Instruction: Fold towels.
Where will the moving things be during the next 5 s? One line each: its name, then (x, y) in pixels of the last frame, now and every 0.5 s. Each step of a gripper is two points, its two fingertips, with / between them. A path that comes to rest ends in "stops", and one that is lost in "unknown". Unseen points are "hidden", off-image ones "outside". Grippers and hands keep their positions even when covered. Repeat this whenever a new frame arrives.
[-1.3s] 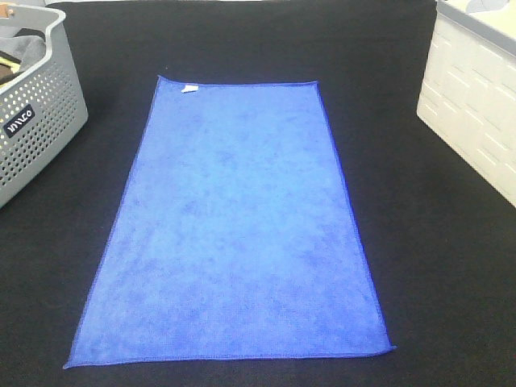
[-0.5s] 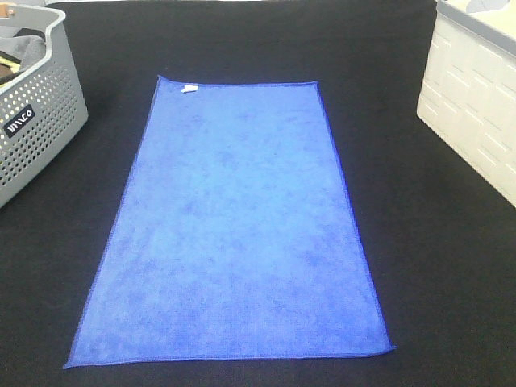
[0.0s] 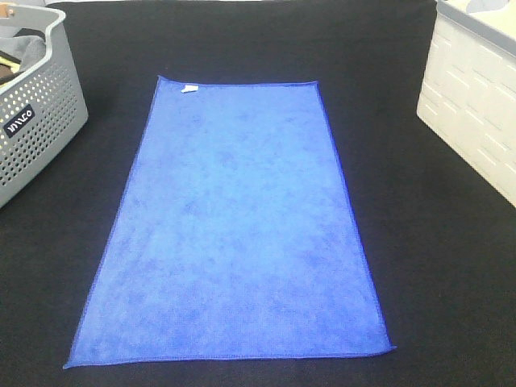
left gripper: outside outside outside outside outside outside outside outside outside (78, 270)/(22, 304) (94, 283)/(43, 315)
right gripper: outside outside outside outside outside outside outside (497, 277)/(514, 303) (458, 277)/(493, 301) (401, 277)/(458, 299) (370, 279)/(417, 304)

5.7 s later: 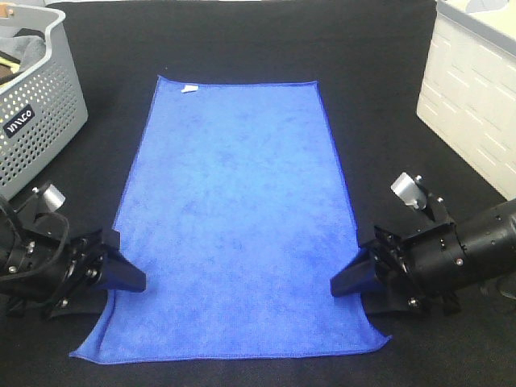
blue towel: (235, 229) (234, 242) (233, 255) (231, 233) (232, 196) (234, 162) (232, 146) (234, 142) (233, 147) stops
left gripper: (144, 282)/(109, 303) (116, 314)/(96, 327) (88, 346)/(82, 352) (86, 305)/(82, 309) (110, 215)/(106, 220) (145, 120)/(141, 123) (150, 82)/(147, 86) (159, 82)/(154, 86) (172, 85)/(142, 91) (164, 104)/(125, 113) (148, 128)/(107, 141)
right gripper: (332, 287)/(364, 305) (358, 313)/(377, 325) (384, 340)/(390, 345) (379, 286)/(383, 290) (360, 203)/(364, 207) (338, 123)/(342, 126) (327, 100)/(331, 103) (320, 98)/(326, 101) (309, 101)/(337, 107) (311, 116)/(346, 123) (319, 135)/(354, 143)

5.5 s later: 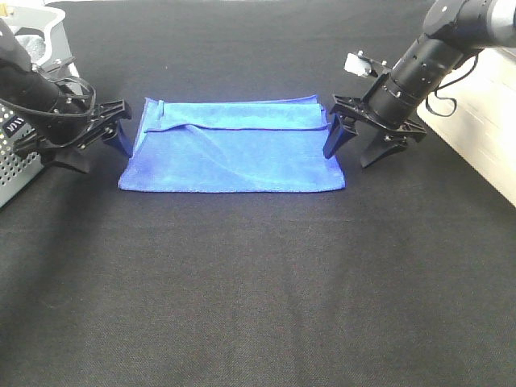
blue towel: (233, 148) (233, 148) (235, 148) (235, 151) (235, 155) (235, 159) (235, 157) (234, 155) (233, 153) (234, 153) (225, 152)
left gripper: (131, 155)/(87, 171) (152, 161)/(111, 175) (151, 172)/(132, 178) (142, 176)/(135, 177) (134, 171)/(128, 171) (127, 166)/(120, 166) (135, 155)/(115, 162) (145, 144)/(111, 157) (153, 140)/(109, 157) (158, 153)/(121, 167) (143, 149)/(134, 152)
right gripper: (327, 156)/(363, 165) (317, 157)/(351, 170) (319, 168)/(336, 172) (326, 173)/(333, 172) (334, 165)/(341, 164) (343, 157)/(349, 156) (333, 147)/(352, 151) (322, 138)/(355, 147) (318, 130)/(362, 142) (331, 128)/(377, 137) (331, 129)/(378, 138)

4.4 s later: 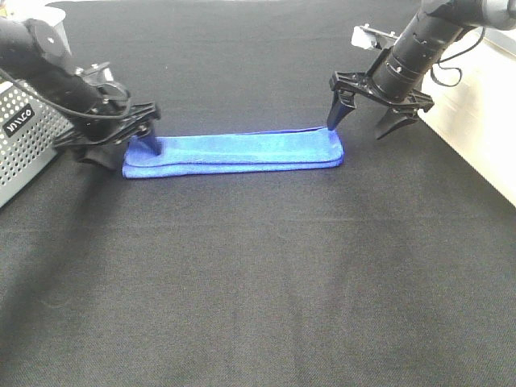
blue towel: (233, 153) (233, 153) (193, 148) (220, 146) (236, 149) (239, 150) stops
left gripper: (159, 152)/(115, 168) (151, 156)/(142, 159) (110, 123)/(102, 123) (186, 102)/(177, 105) (253, 110)/(228, 127) (279, 84)/(235, 107) (211, 36)/(173, 63) (188, 28)/(152, 55) (188, 34)/(152, 58) (174, 33)/(133, 51) outside
right gripper: (331, 128)/(377, 137) (331, 128)/(377, 137) (332, 133)/(380, 142) (332, 137)/(380, 146) (332, 138)/(381, 148) (327, 126)/(375, 137) (251, 78)/(291, 112) (211, 96)/(243, 134) (238, 120)/(270, 151) (283, 97)/(324, 119) (340, 55)/(396, 67)

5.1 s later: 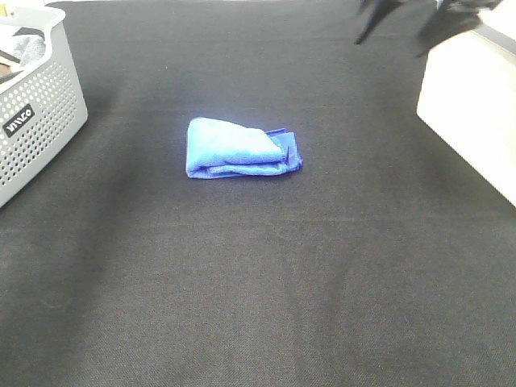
right gripper: (356, 43)/(416, 53) (436, 110)/(496, 126) outside outside outside outside outside outside outside outside outside

